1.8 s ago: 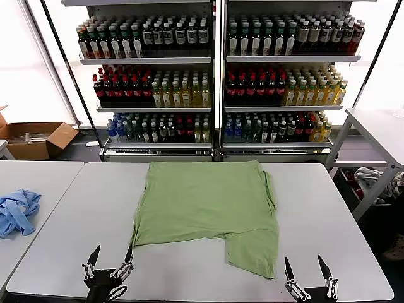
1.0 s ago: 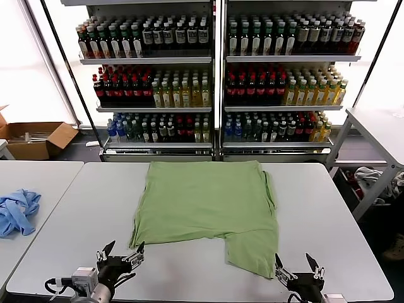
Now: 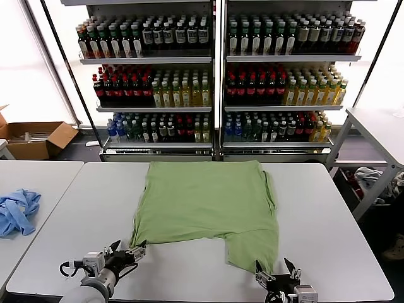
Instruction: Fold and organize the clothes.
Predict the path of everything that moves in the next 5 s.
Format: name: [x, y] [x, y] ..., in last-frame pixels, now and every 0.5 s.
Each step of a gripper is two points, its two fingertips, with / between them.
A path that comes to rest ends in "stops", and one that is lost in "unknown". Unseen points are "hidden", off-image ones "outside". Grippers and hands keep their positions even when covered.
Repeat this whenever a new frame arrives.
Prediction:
green polo shirt: [210, 205] [210, 205] [210, 205] [210, 200] [209, 193] [209, 187] stops
robot's left gripper: [121, 242]/[146, 242] [127, 243]/[143, 243] [139, 243]/[142, 243] [137, 225]/[138, 225] [140, 202]/[142, 202] [146, 186]/[147, 186] [145, 184]/[146, 184] [140, 183]/[148, 183] [127, 178]/[149, 179] [121, 177]/[146, 178] [128, 195]/[151, 196]
robot's right gripper: [281, 263]/[255, 264] [269, 266]/[257, 267] [265, 258]/[263, 258] [275, 231]/[274, 231] [273, 199]/[271, 200] [269, 175]/[268, 175] [264, 178]/[263, 178] [270, 173]/[259, 176] [284, 160]/[262, 166] [291, 166]/[268, 170] [286, 191]/[264, 195]

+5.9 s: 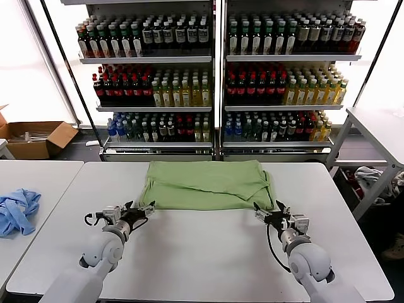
green polo shirt: [207, 186] [207, 186] [208, 187] [207, 195] [206, 212] [202, 235] [200, 245] stops
robot's left gripper: [134, 202]/[154, 202] [141, 203]/[150, 203] [147, 204]/[149, 204] [141, 208]/[142, 208] [129, 232]/[131, 232] [115, 266]/[116, 266] [104, 276]/[114, 277] [96, 264]/[125, 265] [117, 219]/[146, 221] [128, 201]/[153, 204] [125, 201]/[148, 204]
robot's right gripper: [274, 203]/[253, 204] [266, 204]/[258, 204] [265, 206]/[263, 206] [270, 214]/[269, 214] [269, 248]/[268, 249] [274, 276]/[272, 277] [284, 282]/[274, 285] [305, 261]/[276, 268] [292, 203]/[267, 207] [261, 177]/[240, 181] [250, 180]/[231, 185]

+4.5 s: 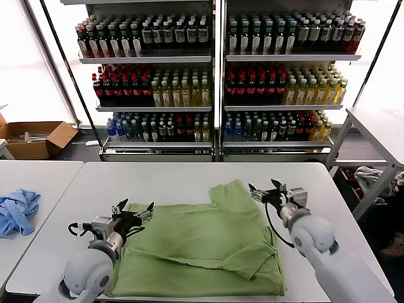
green polo shirt: [199, 246] [199, 246] [199, 246] [199, 246] [198, 247] [197, 251] [197, 254] [197, 258] [200, 260] stops
robot's left gripper: [128, 201]/[153, 204] [126, 201]/[148, 204] [119, 206]/[141, 207] [125, 211]/[139, 211] [136, 210]/[137, 210] [126, 203]/[128, 204] [124, 218]/[125, 218] [123, 235]/[125, 235] [122, 241]/[123, 242] [122, 244]/[127, 245] [110, 243]/[130, 248]
robot's right gripper: [263, 178]/[242, 182] [250, 180]/[231, 185] [248, 183]/[230, 189] [243, 190]/[234, 193] [239, 188]/[238, 188] [247, 182]/[246, 182] [247, 211]/[246, 212] [255, 237]/[253, 238] [263, 248]/[262, 249] [275, 246]/[272, 246] [298, 224]/[279, 225]

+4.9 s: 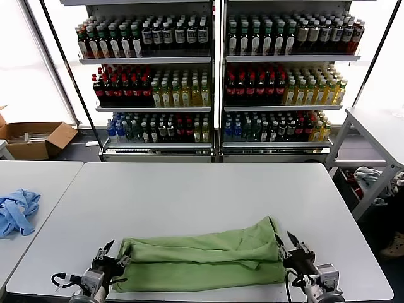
green polo shirt: [203, 261] [203, 261] [203, 261] [203, 261] [206, 261] [192, 256] [126, 245] [129, 242] [145, 242] [148, 243] [151, 244]
robot's left gripper: [112, 243]/[130, 247] [110, 243]/[138, 247] [113, 249]/[140, 247] [115, 258]/[139, 254] [133, 258]/[141, 256] [126, 242]/[128, 242] [49, 222]/[51, 221] [75, 207]/[77, 207] [142, 218]/[144, 218] [172, 228]/[174, 228] [185, 231]/[200, 235]
robot's right gripper: [294, 228]/[278, 229] [320, 217]/[290, 219] [336, 233]/[305, 233] [343, 234]/[312, 234] [345, 234]/[313, 233] [342, 232]/[311, 231] [341, 229]/[310, 228] [341, 229]/[310, 228] [340, 230]/[309, 229] [339, 229]/[307, 228] [335, 228]/[304, 228]

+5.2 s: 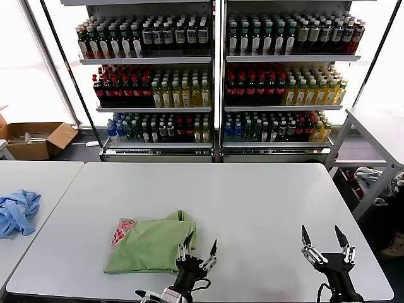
green polo shirt: [152, 245] [152, 245] [152, 245] [152, 245] [153, 245] [154, 244] [139, 236] [95, 217] [78, 206] [116, 212] [153, 218]
robot's left gripper: [193, 233]/[215, 241] [146, 220]/[173, 225] [105, 227]/[132, 228] [105, 235]/[130, 235] [111, 242]/[134, 240] [122, 241]/[134, 240] [119, 230]/[122, 230] [58, 189]/[62, 189] [95, 204]/[98, 204] [161, 220]/[164, 221] [181, 208]/[191, 212]
robot's right gripper: [335, 228]/[304, 227] [335, 228]/[304, 227] [336, 228]/[305, 227] [336, 229]/[305, 228] [336, 230]/[305, 229] [336, 229]/[305, 229] [333, 227]/[302, 226] [331, 219]/[300, 219] [331, 215]/[300, 215] [328, 212]/[297, 213] [326, 211]/[295, 212]

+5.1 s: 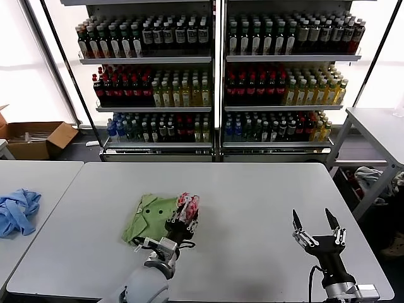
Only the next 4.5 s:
green polo shirt: [161, 220] [163, 220] [166, 221] [166, 221] [163, 221] [177, 220] [192, 218] [206, 217] stops
robot's left gripper: [184, 205]/[197, 210] [163, 188]/[189, 198] [126, 193]/[153, 200] [115, 198]/[143, 205] [114, 202]/[142, 209] [112, 204]/[140, 210] [112, 205]/[140, 211] [111, 205]/[139, 211] [114, 207]/[142, 213] [115, 209]/[143, 215]
robot's right gripper: [324, 210]/[293, 211] [305, 209]/[277, 211] [246, 214]/[222, 215] [215, 216]/[193, 218] [193, 220]/[181, 221] [198, 214]/[196, 214] [230, 213]/[225, 213] [261, 207]/[243, 212] [279, 186]/[254, 193] [231, 187]/[207, 192]

